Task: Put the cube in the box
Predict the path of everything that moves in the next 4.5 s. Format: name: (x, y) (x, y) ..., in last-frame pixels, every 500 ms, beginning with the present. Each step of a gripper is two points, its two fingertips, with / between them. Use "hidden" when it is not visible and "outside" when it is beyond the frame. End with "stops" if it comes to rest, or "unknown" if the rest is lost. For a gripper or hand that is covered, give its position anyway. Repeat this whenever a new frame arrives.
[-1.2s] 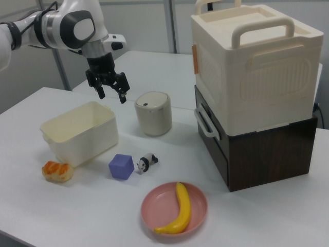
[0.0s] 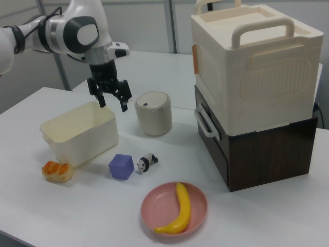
purple cube: (121, 167) (121, 167) (122, 167) (123, 166) (120, 158) (106, 118) (86, 105) (81, 112) (84, 127) (85, 137)
black robot gripper: (103, 107)/(125, 111) (106, 139)/(130, 139) (108, 148)/(130, 149) (111, 156)/(131, 159) (110, 154)/(128, 159) (96, 114)/(114, 120) (76, 103)/(92, 108) (74, 97)/(92, 102) (80, 94)/(101, 99) (85, 92)/(107, 97)

